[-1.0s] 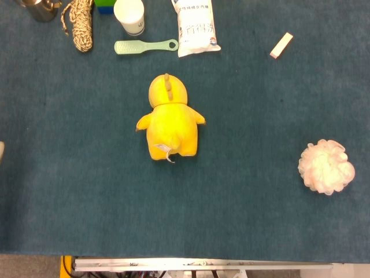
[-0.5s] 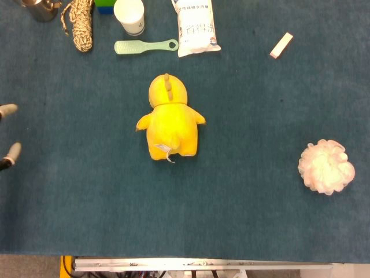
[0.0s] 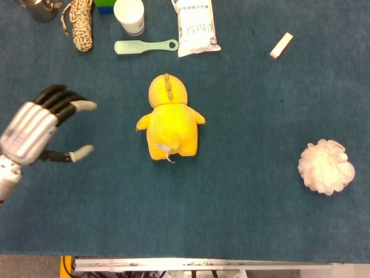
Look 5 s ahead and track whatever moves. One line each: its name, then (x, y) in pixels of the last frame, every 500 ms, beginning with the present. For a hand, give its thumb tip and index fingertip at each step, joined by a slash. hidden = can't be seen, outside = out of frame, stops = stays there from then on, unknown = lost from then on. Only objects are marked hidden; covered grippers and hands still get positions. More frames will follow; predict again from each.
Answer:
five-fingered robot hand: (92, 148)/(95, 106) (138, 162)/(154, 112) (168, 180)/(195, 124) (177, 186)/(206, 137) (181, 182)/(208, 134) (184, 192)/(214, 139) (187, 192)/(216, 143) (189, 186)/(216, 137) (198, 197)/(227, 147) (197, 195)/(224, 145) (195, 180)/(217, 126)

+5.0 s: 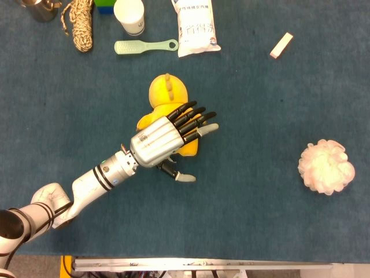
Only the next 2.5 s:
five-fingered robot hand: (195, 180)/(217, 126) (198, 193)/(224, 141) (190, 176)/(212, 123) (177, 151)/(193, 94) (98, 131)/(102, 71) (48, 142)/(33, 79)

